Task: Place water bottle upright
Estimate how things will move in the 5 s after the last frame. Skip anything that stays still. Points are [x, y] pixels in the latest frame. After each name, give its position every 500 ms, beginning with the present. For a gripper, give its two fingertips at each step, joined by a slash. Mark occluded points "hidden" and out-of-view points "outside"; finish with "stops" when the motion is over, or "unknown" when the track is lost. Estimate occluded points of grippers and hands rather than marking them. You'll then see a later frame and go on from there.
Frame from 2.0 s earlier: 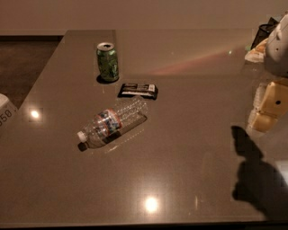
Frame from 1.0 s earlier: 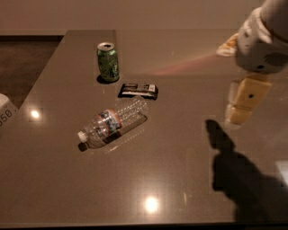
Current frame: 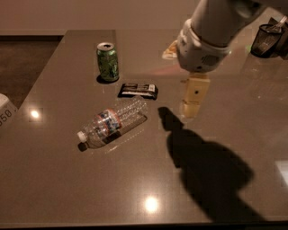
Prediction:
clear plastic water bottle: [114, 122] [114, 122] [114, 122] [114, 122] [114, 122] [114, 122] [114, 122] [115, 122] [120, 110] [127, 93] [134, 78]
robot gripper: [187, 120]/[163, 56] [169, 122]/[140, 63] [153, 127]/[120, 71] [144, 136]/[105, 84] [138, 141]/[96, 92] [132, 144]/[89, 99] [124, 146]/[87, 107] [113, 140]/[95, 116] [113, 125]/[102, 106] [119, 105]/[110, 86] [124, 88]/[116, 69]

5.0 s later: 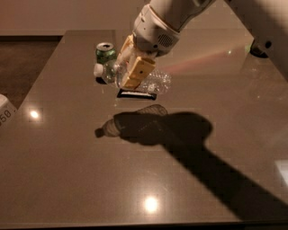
clear plastic water bottle: [134, 78] [136, 69] [138, 64] [141, 60] [147, 56] [149, 56] [153, 57] [159, 54] [164, 52] [168, 54] [171, 56]
robot gripper: [124, 88]/[116, 69] [125, 76]/[120, 59] [125, 70]/[121, 53] [127, 64]/[125, 49] [133, 60]/[131, 45] [136, 59]/[134, 44] [140, 58]/[140, 44] [149, 55]/[152, 42] [154, 52]/[161, 40] [158, 52]/[168, 40] [162, 53]/[174, 40]

